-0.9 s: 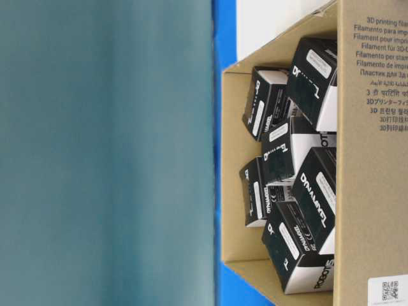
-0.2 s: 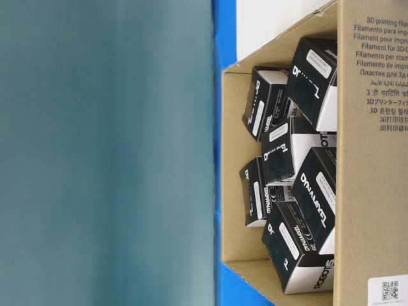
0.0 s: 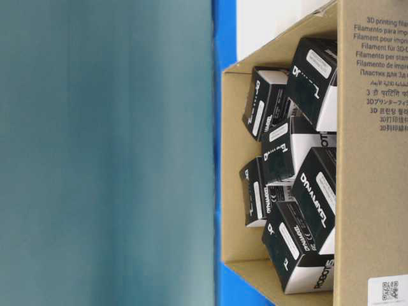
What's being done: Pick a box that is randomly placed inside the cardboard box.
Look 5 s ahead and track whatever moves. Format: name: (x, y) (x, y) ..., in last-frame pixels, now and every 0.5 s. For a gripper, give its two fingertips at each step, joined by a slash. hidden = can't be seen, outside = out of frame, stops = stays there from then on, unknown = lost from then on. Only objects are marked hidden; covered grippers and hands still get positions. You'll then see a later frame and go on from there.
black and white Dynamixel box: (317, 84) (317, 84) (317, 84) (317, 86) (317, 87) (293, 82) (228, 68) (163, 53) (146, 25) (212, 14) (252, 15)
black and white Dynamixel box: (297, 150) (297, 150) (297, 150) (297, 152) (297, 154) (297, 156) (296, 159) (296, 162) stops
robot's right gripper: outside (142, 26)/(142, 27) (225, 54)/(207, 97) (292, 42)/(247, 124) (337, 45)/(288, 123) (362, 57)/(308, 132) (331, 81)/(298, 126) (150, 62)/(140, 96) (151, 25)/(143, 46) (225, 11)/(211, 29) (261, 15)/(244, 28)

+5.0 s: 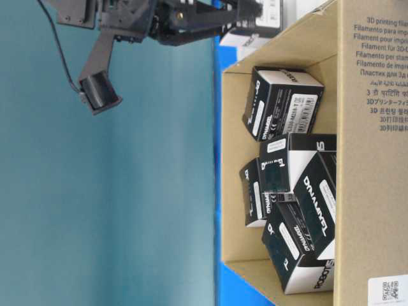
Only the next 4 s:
black and white Dynamixel box: (253, 15) (268, 20) stops
robot's right gripper: (261, 16)/(244, 28) (272, 19)/(245, 30) (234, 20)/(213, 28) (110, 10)/(111, 17) outside/(38, 24) outside outside outside outside

